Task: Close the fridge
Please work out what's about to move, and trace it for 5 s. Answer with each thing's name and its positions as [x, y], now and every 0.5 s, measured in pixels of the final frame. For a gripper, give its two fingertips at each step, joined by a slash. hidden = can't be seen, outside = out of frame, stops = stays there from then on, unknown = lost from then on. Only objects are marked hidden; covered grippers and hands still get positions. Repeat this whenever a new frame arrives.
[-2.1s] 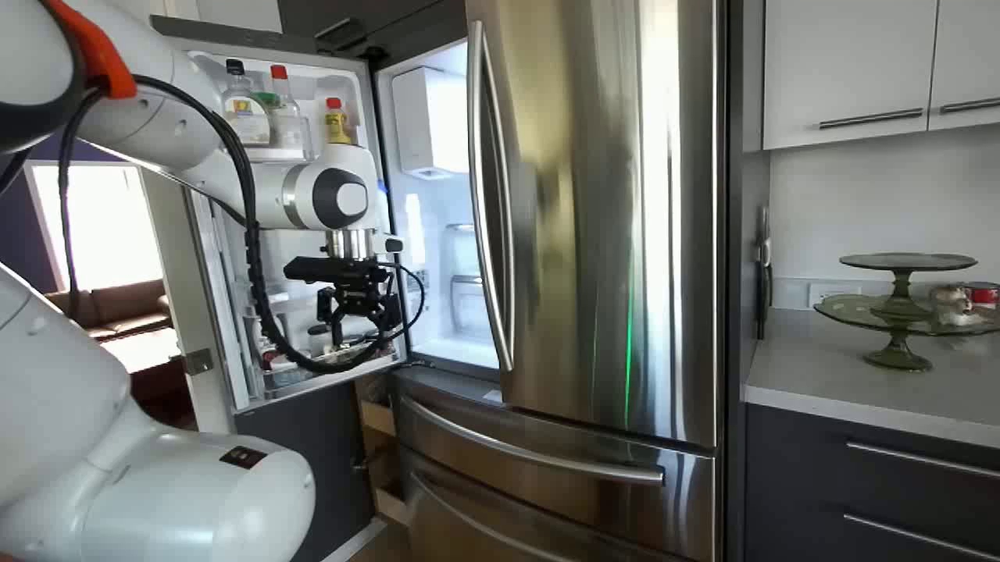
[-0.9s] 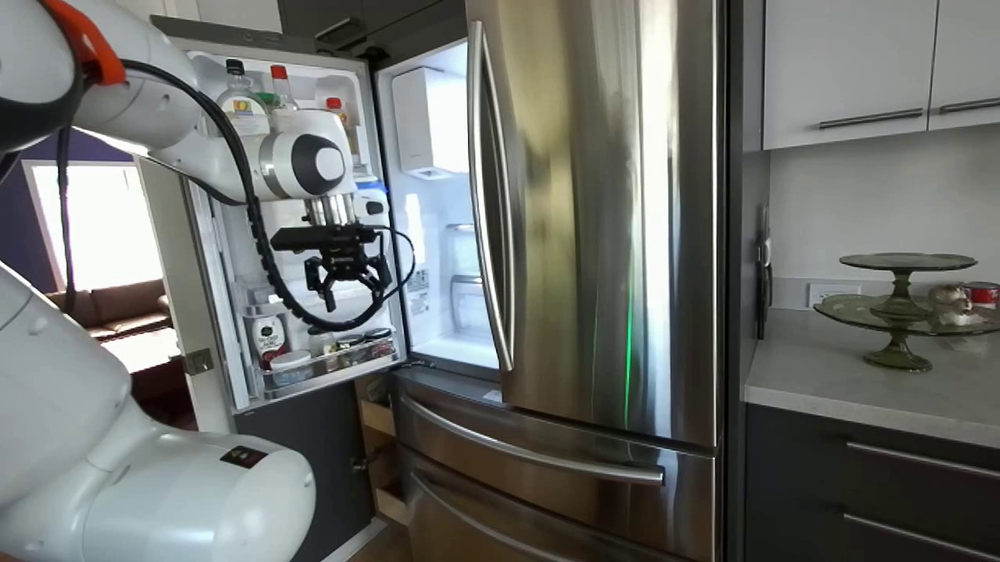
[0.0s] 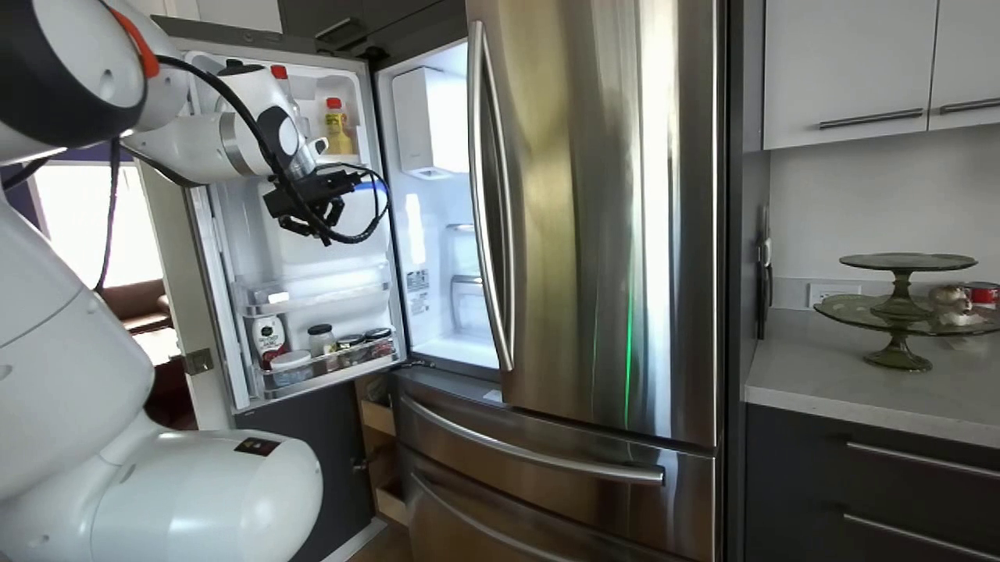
gripper: [329, 243]/[327, 244] [329, 242]/[329, 242] [296, 241]/[295, 241] [281, 257]/[281, 257] [287, 270]/[286, 270] [286, 273]/[286, 273] [284, 278]/[283, 278] [280, 280]/[280, 280] [282, 286]/[281, 286] [309, 278]/[309, 278] [320, 274]/[320, 274]

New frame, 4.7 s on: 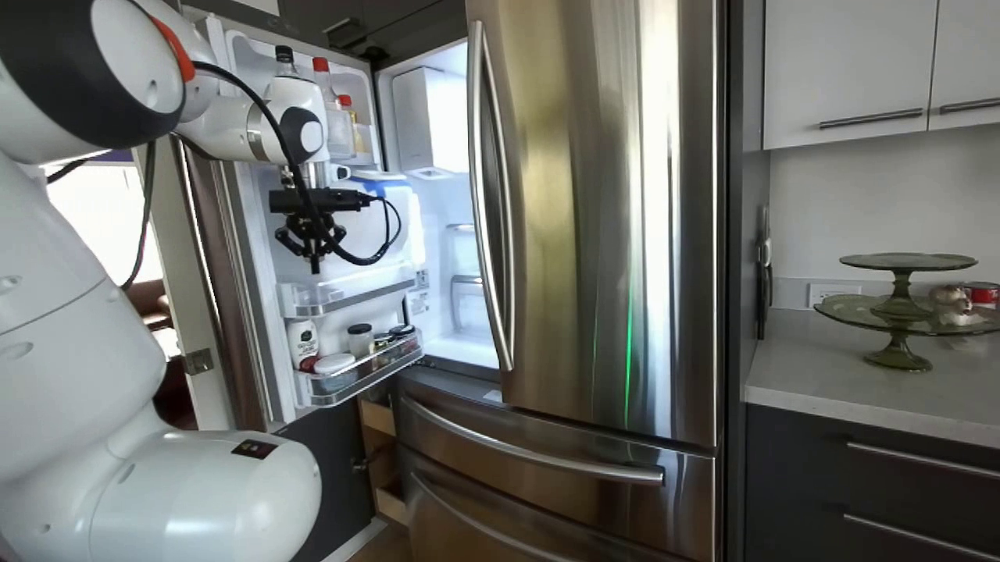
stainless steel fridge door: [303, 215] [317, 215] [333, 215] [351, 215] [375, 214] [404, 212] [422, 209] stops
gripper: [317, 272]/[316, 272] [321, 273]/[320, 273] [295, 254]/[295, 254] [292, 249]/[292, 250] [287, 238]/[287, 238] [304, 215]/[304, 215] [330, 179]/[330, 180] [339, 172]/[339, 172] [374, 152]/[374, 152] [389, 153]/[389, 153] [397, 155]/[397, 155]

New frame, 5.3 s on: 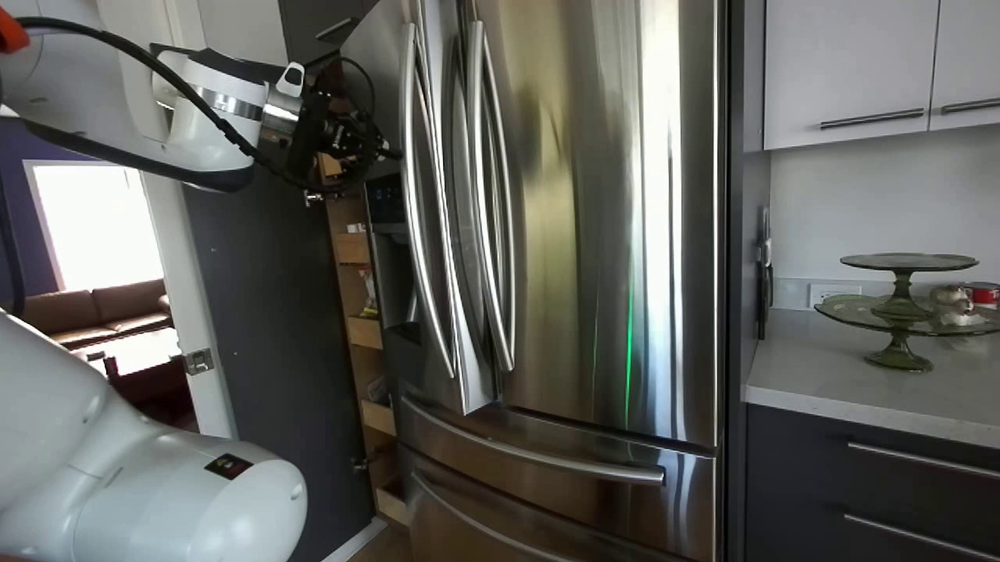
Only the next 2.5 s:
gripper: [399, 155]/[399, 155] [405, 155]/[405, 156] [416, 156]/[416, 156] [458, 176]/[458, 176] [409, 185]/[409, 186] [371, 218]/[360, 222]

